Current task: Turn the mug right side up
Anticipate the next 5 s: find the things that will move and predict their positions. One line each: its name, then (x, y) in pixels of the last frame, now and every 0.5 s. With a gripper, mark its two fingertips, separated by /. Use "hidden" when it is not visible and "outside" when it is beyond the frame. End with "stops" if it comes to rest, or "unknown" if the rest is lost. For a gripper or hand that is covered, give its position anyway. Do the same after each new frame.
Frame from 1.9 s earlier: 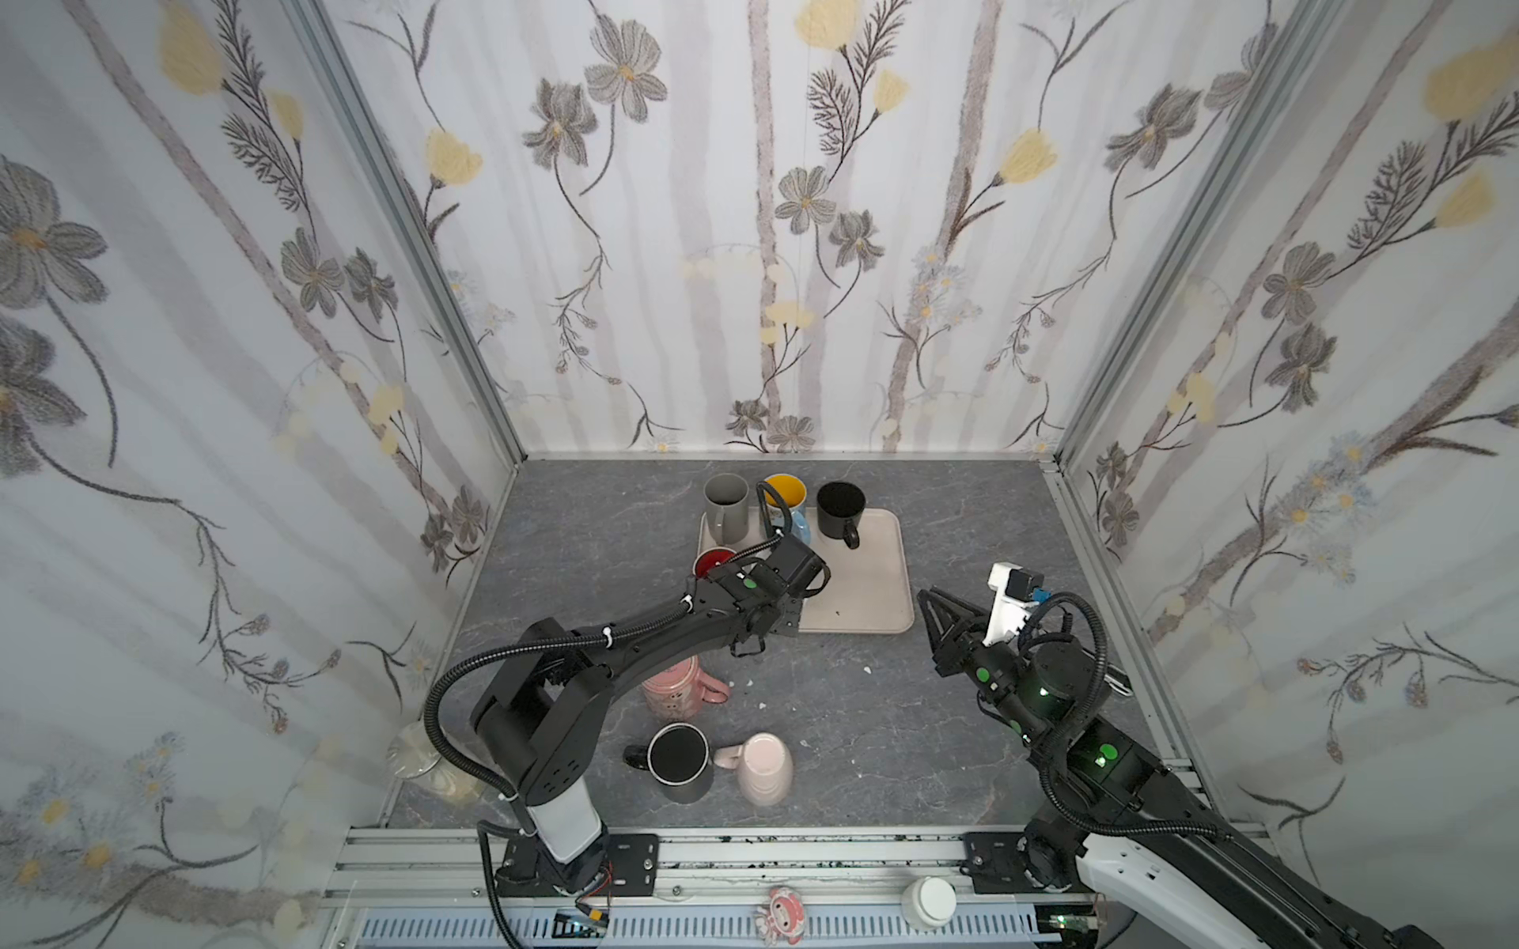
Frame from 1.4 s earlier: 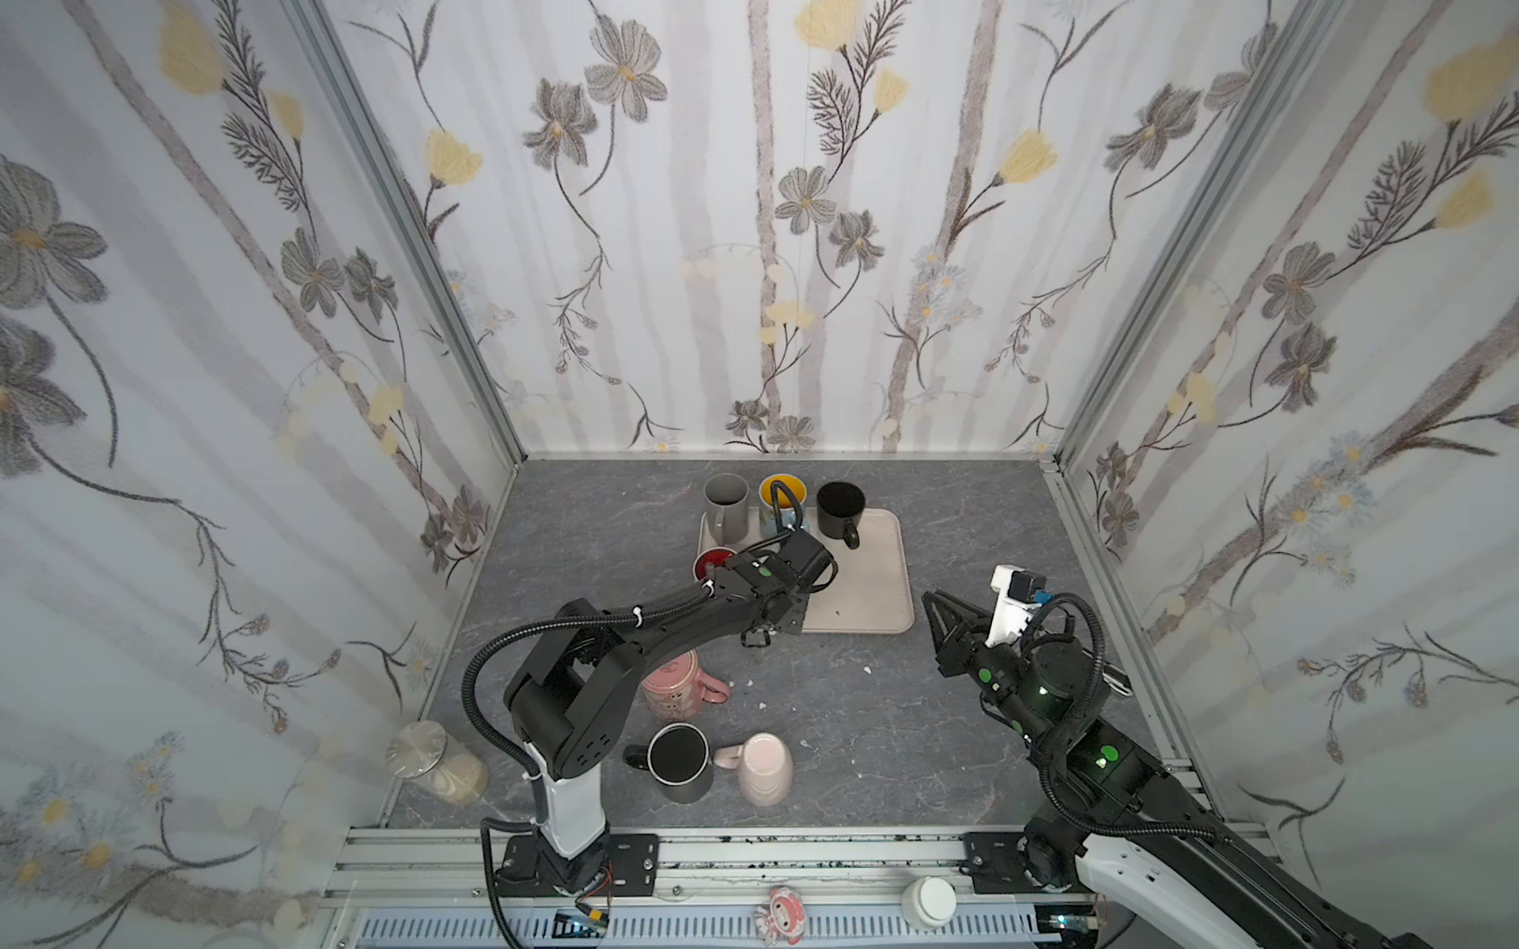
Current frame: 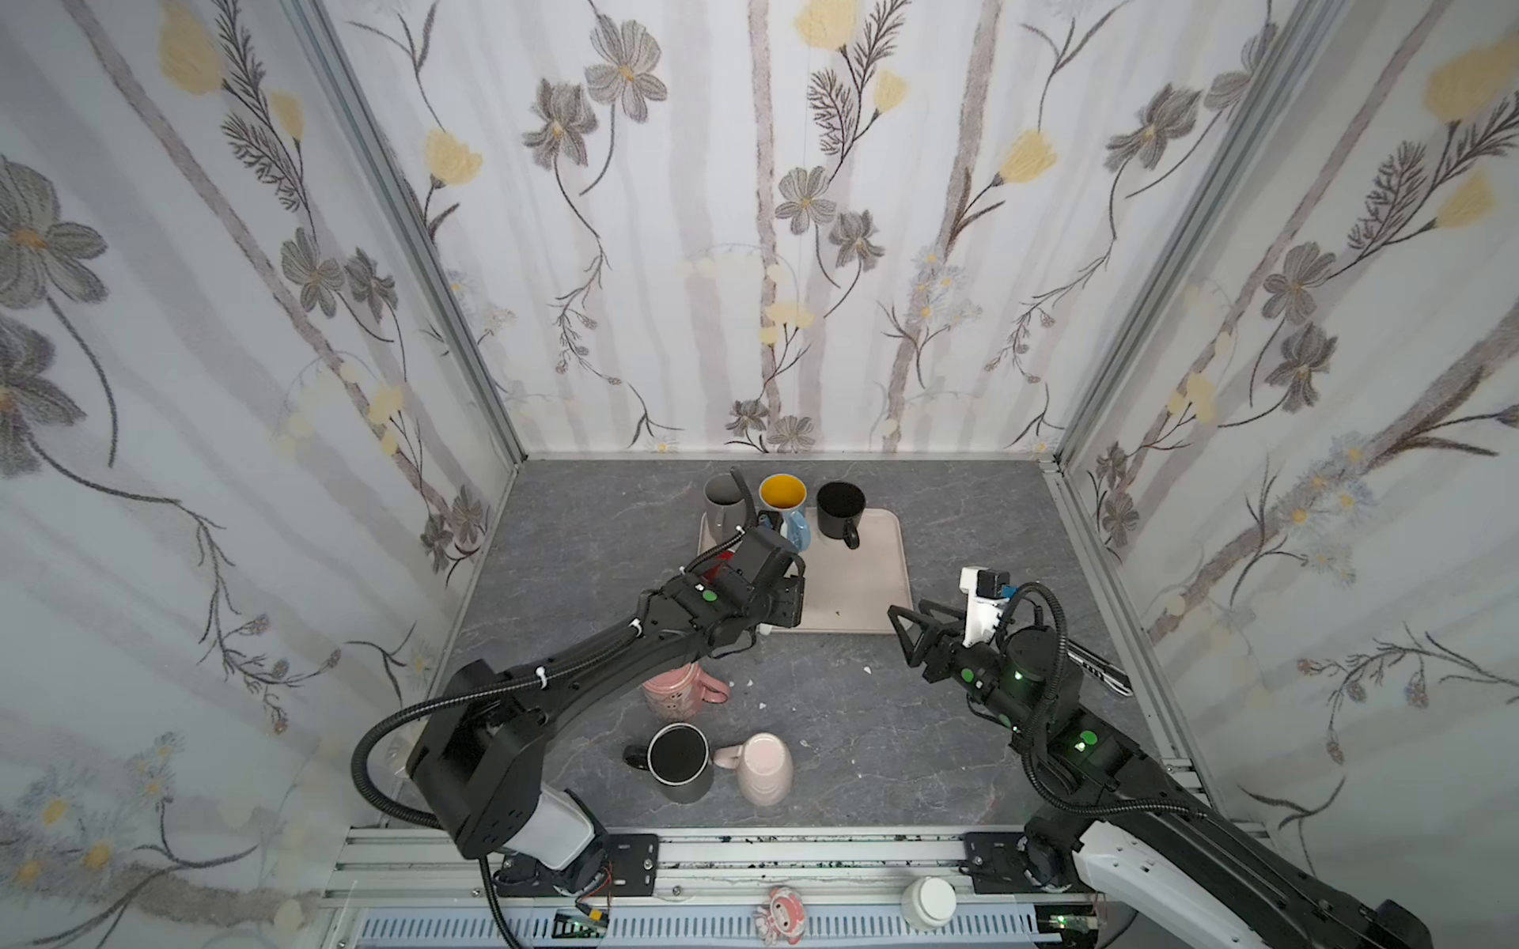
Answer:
pink patterned mug: (681, 690) (681, 690) (681, 690) (681, 690) (681, 690) (681, 690) (693, 667) (715, 623) (796, 573) (862, 524) (862, 517)
left gripper: (776, 577)/(802, 586) (752, 584)/(783, 577) (695, 584)/(748, 586) (670, 584)/(731, 588) (665, 584)/(727, 586) (665, 584)/(726, 586) (667, 583)/(728, 585) (673, 582)/(733, 584) (728, 584)/(772, 594) (787, 581)/(815, 597) (822, 572)/(838, 592)
right gripper: (890, 610)/(923, 603) (802, 641)/(831, 622) (729, 682)/(744, 653) (707, 700)/(715, 669) (697, 698)/(706, 677) (697, 695)/(705, 682) (710, 678)/(717, 669) (733, 651)/(741, 641) (806, 609)/(814, 601) (862, 568)/(871, 560) (862, 562)/(871, 555)

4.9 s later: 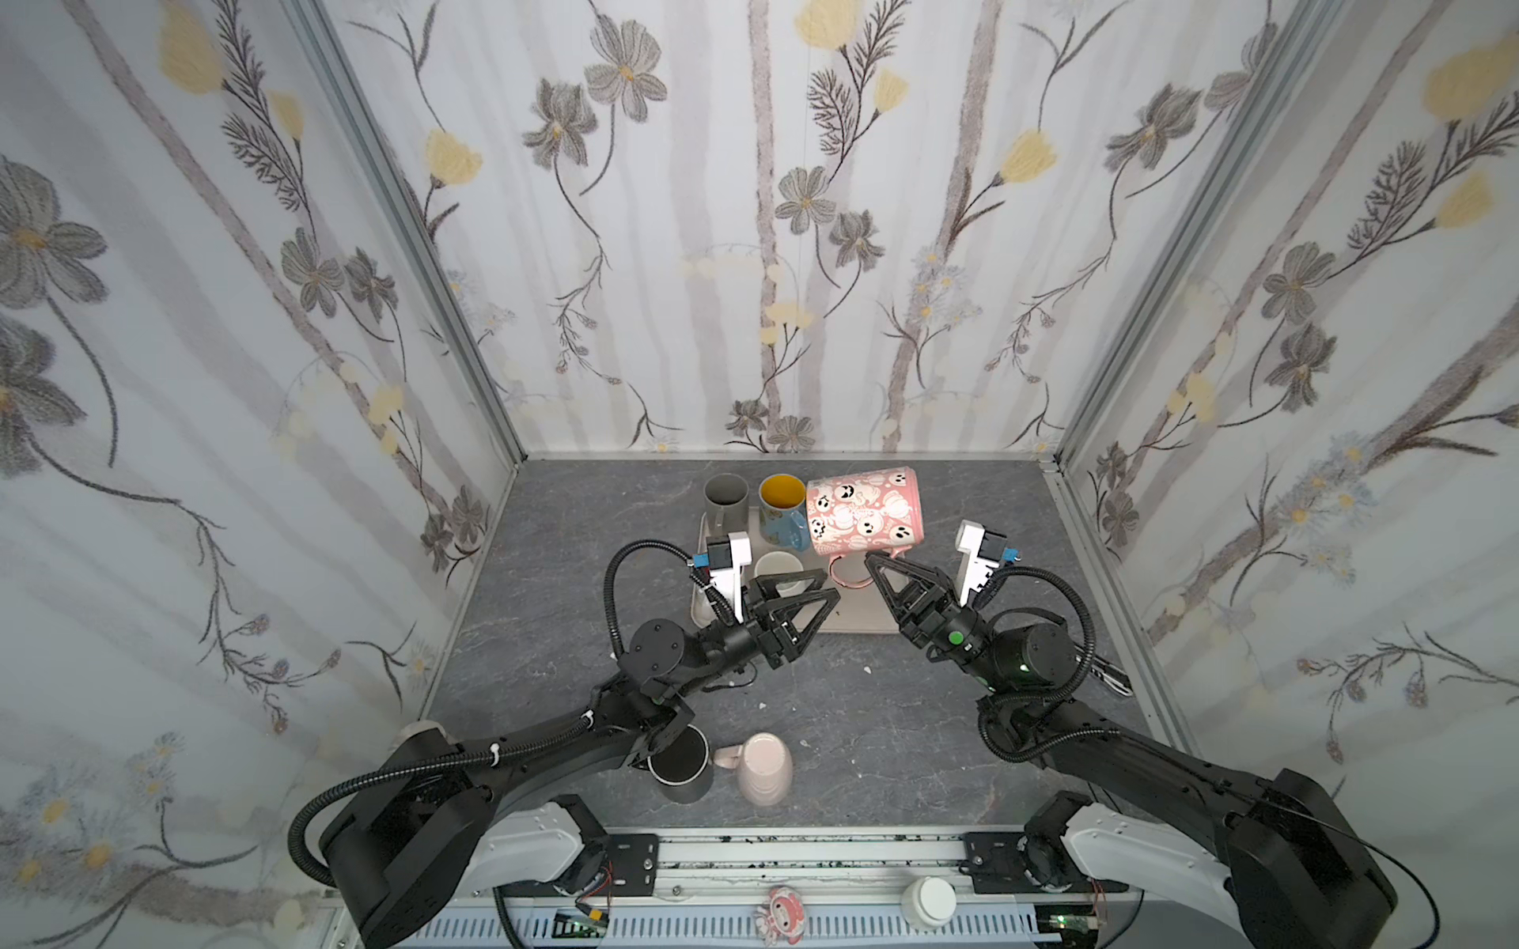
pink patterned mug: (864, 515) (852, 524) (853, 528) (867, 528) (863, 543) (852, 565) hidden hidden hidden (835, 584) (835, 584)
left gripper: (821, 572)/(838, 593) (826, 573)/(838, 587) (833, 573)/(843, 582) (844, 570)/(853, 578) (847, 578)/(855, 586) (842, 598)/(851, 603) (840, 603)/(851, 607) (837, 603)/(853, 609) (826, 600)/(852, 608) (811, 586)/(840, 595) (774, 587)/(803, 584)
right gripper: (864, 560)/(873, 553) (854, 569)/(863, 562) (851, 575)/(863, 568) (877, 575)/(895, 567) (920, 576)/(945, 571) (949, 584)/(982, 588) (965, 589)/(1000, 596) (965, 591)/(1002, 598) (959, 591)/(997, 598) (918, 604)/(955, 602) (828, 685)/(862, 655)

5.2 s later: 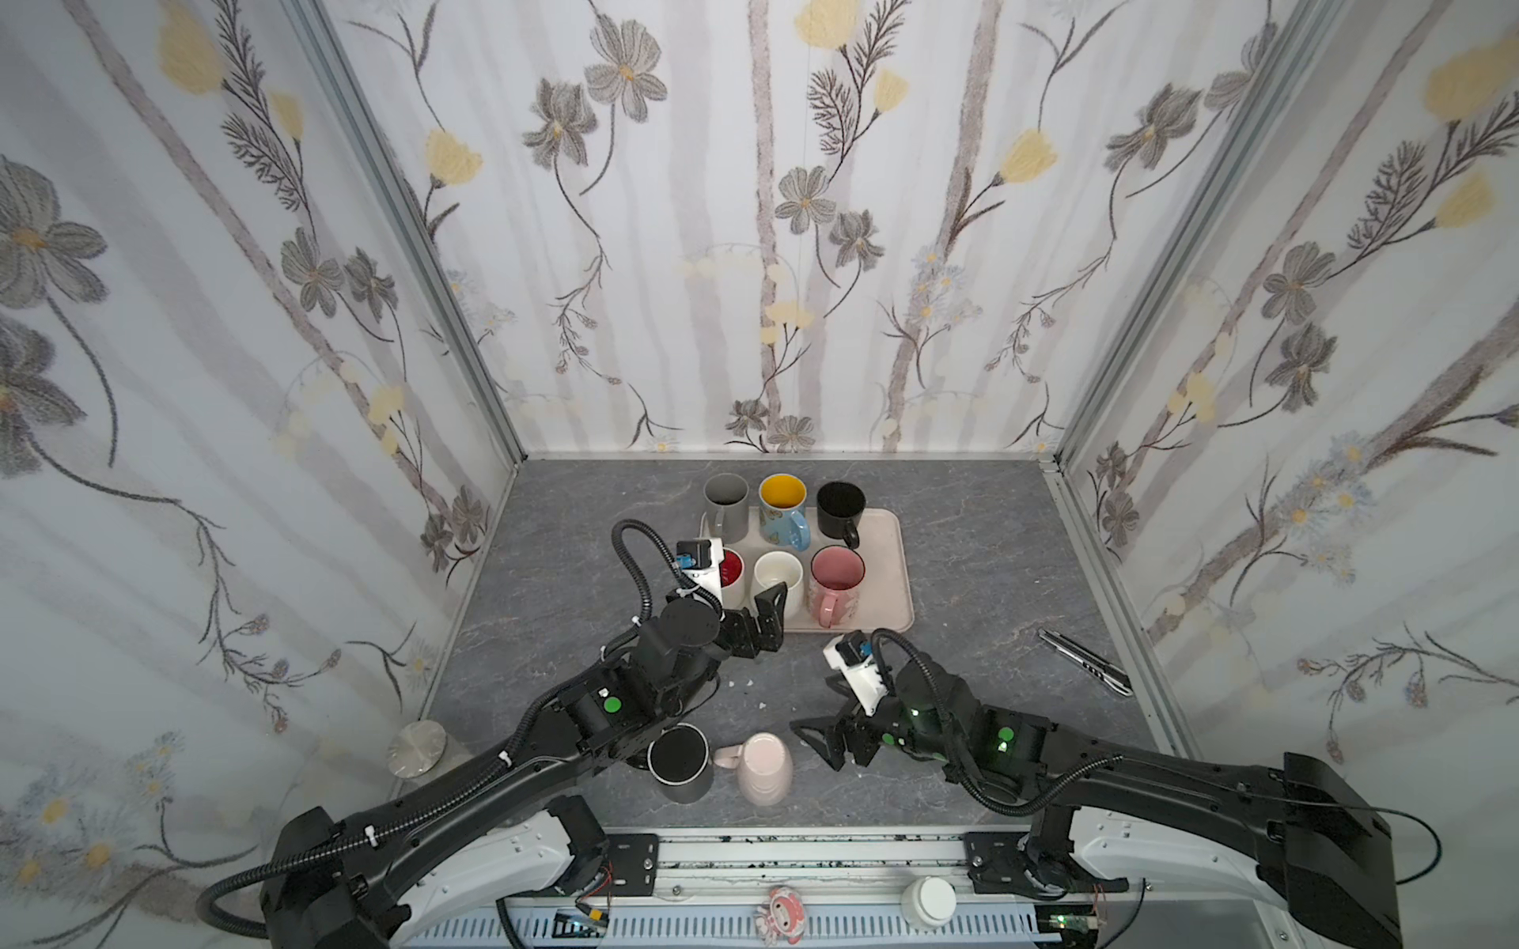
plain pale pink mug: (762, 769) (768, 757) (788, 720) (818, 682) (826, 674) (830, 674) (835, 674) (835, 673) (833, 671) (829, 659) (818, 590)
left gripper: (757, 591)/(786, 584) (733, 598)/(764, 586) (736, 609)/(766, 598) (770, 640)/(796, 636) (791, 670)/(814, 687) (800, 679)/(818, 698) (809, 683)/(824, 698) (812, 688)/(824, 697) (813, 688)/(822, 695) (803, 677)/(813, 684) (795, 619)/(807, 626)
right gripper: (793, 726)/(826, 683) (758, 765)/(771, 705) (779, 732)/(798, 688) (831, 692)/(855, 657) (867, 668)/(888, 657) (869, 664)/(890, 657) (869, 661)/(890, 657) (869, 659)/(892, 656) (869, 656)/(899, 651) (870, 649)/(909, 637) (862, 646)/(902, 625)

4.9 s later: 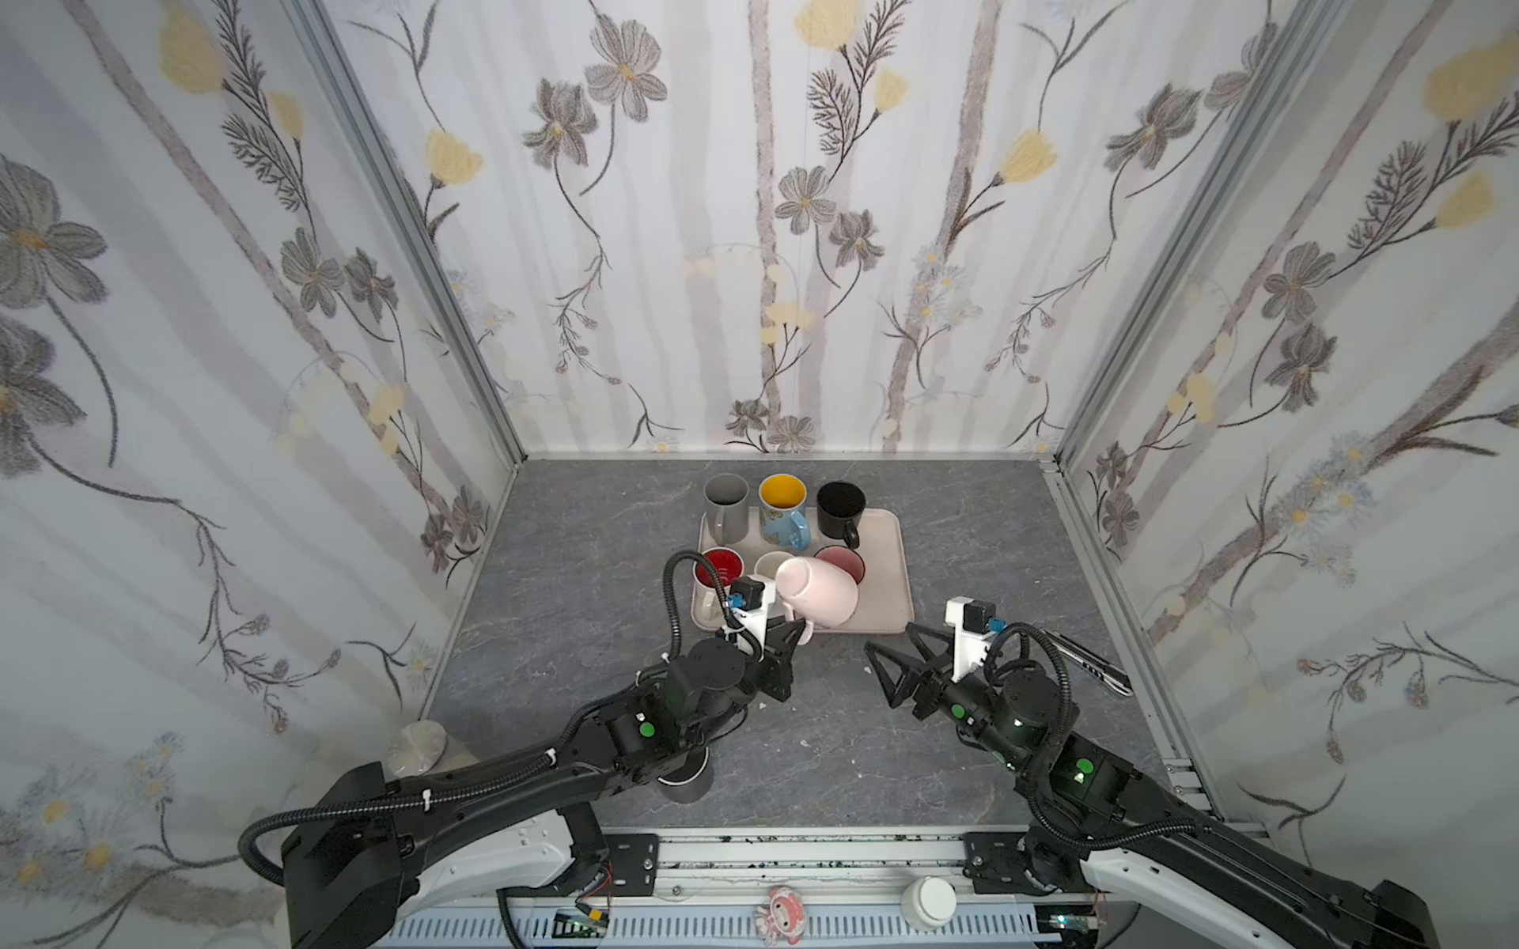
plain pale pink mug: (816, 593) (828, 569) (843, 574) (852, 576) (866, 572) (921, 544) (926, 527) (906, 521) (892, 514) (886, 505) (885, 503)
left gripper: (793, 622)/(805, 629) (809, 603)/(819, 610) (824, 607)/(833, 614) (825, 603)/(839, 615) (809, 579)/(843, 617) (770, 585)/(813, 617) (736, 593)/(783, 622) (719, 596)/(768, 625) (708, 598)/(758, 626) stops
right gripper: (866, 645)/(909, 626) (838, 648)/(854, 617) (840, 633)/(854, 617) (843, 625)/(853, 616) (859, 617)/(869, 610) (912, 585)/(921, 578) (919, 560)/(928, 555) (896, 545)/(907, 542) (881, 533)/(894, 531) stops

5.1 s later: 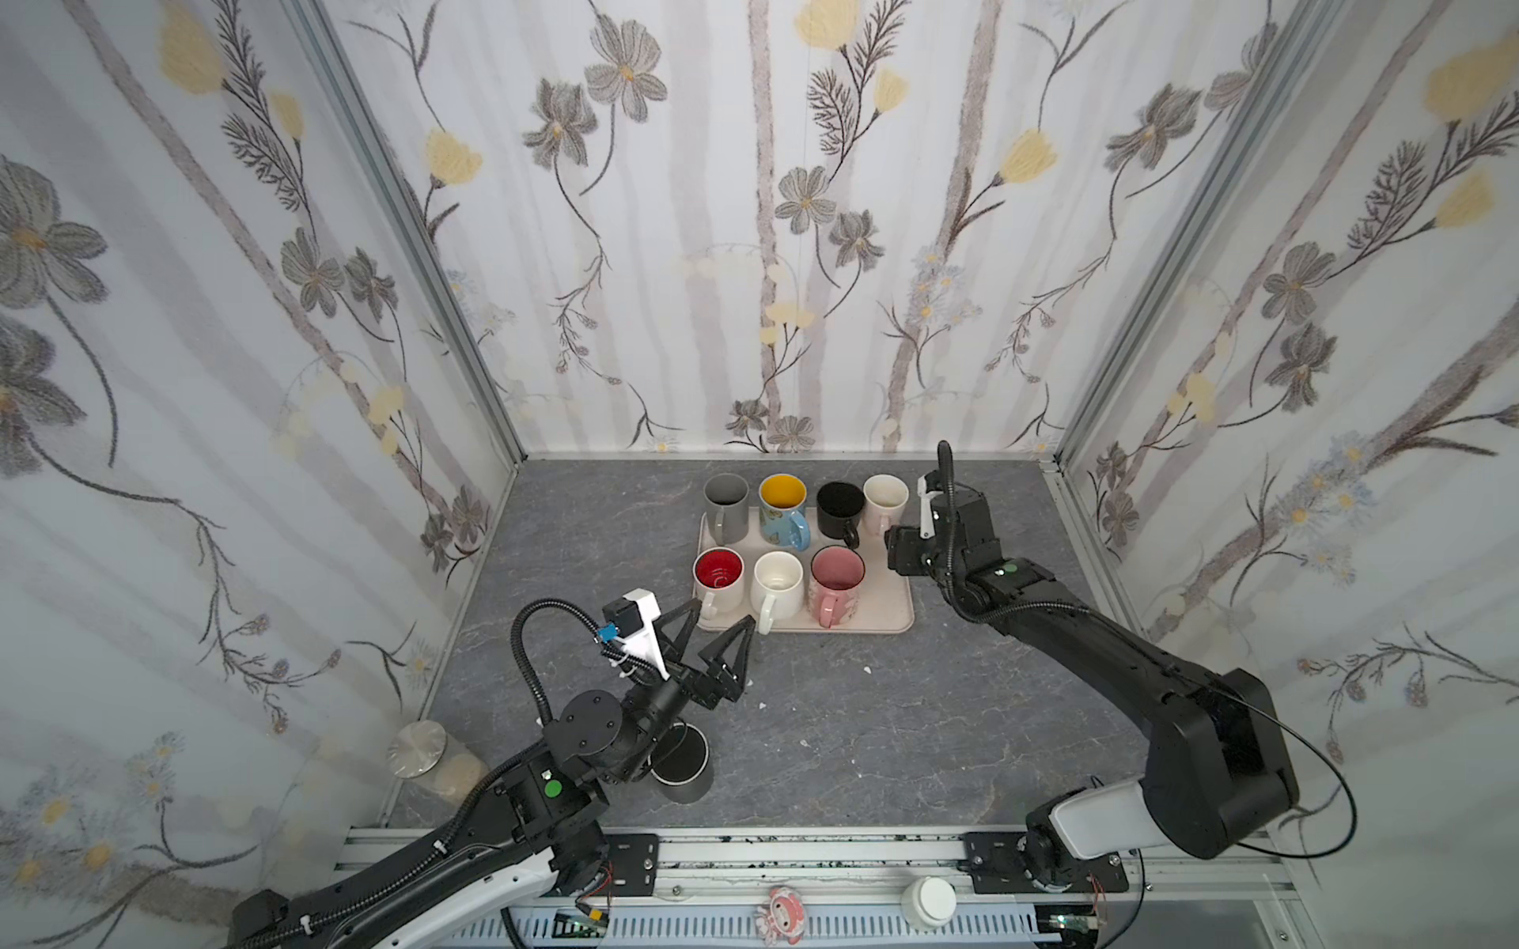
black mug with white-ringed base: (679, 762) (679, 762) (679, 762) (680, 759) (681, 754) (741, 735) (778, 726) (807, 686) (809, 681) stops
left gripper: (698, 600)/(752, 617) (662, 626)/(719, 617) (623, 635)/(677, 615) (605, 638)/(656, 614) (600, 638)/(650, 614) (627, 638)/(684, 619) (707, 655)/(729, 645) (741, 667)/(762, 667) (759, 686)/(783, 695) (778, 694)/(800, 705) (787, 696)/(807, 709)
right gripper: (885, 536)/(907, 527) (800, 641)/(828, 617) (713, 747)/(725, 685) (673, 782)/(680, 714) (665, 769)/(674, 719) (722, 747)/(736, 705) (764, 747)/(783, 700) (812, 714)/(835, 669) (838, 698)/(859, 667) (846, 684)/(868, 668) (851, 675)/(873, 669)

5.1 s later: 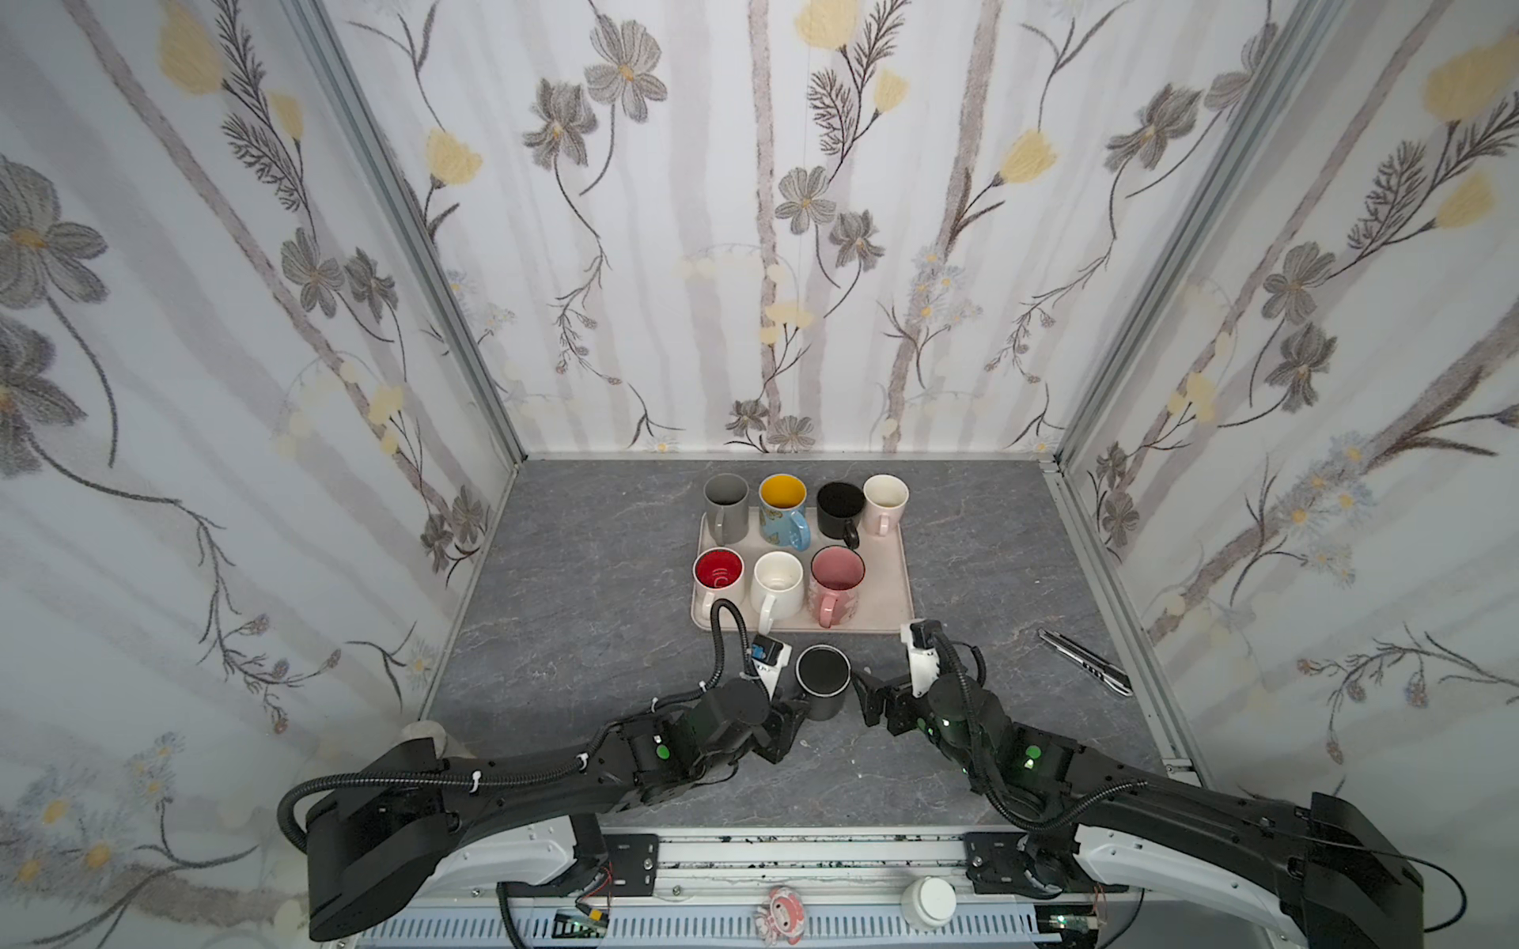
black mug with white-ringed base: (821, 681) (822, 682) (816, 679) (812, 674) (799, 643) (782, 591) (800, 562) (815, 561) (843, 555) (909, 572) (919, 581)
left gripper: (788, 695)/(807, 709) (795, 700)/(806, 709) (794, 700)/(804, 707) (788, 696)/(798, 703) (776, 668)/(787, 675) (757, 621)/(767, 628) (769, 600)/(778, 607) (770, 597)/(784, 608) (738, 581)/(774, 612) (706, 595)/(750, 614) (688, 603)/(736, 617)
right gripper: (852, 674)/(873, 669) (854, 673)/(877, 666) (855, 670)/(883, 663) (857, 662)/(895, 653) (852, 655)/(896, 637) (825, 651)/(853, 626) (803, 631)/(816, 605) (812, 611)/(821, 601) (847, 603)/(857, 593) (907, 612)/(917, 603) (911, 617)/(923, 610)

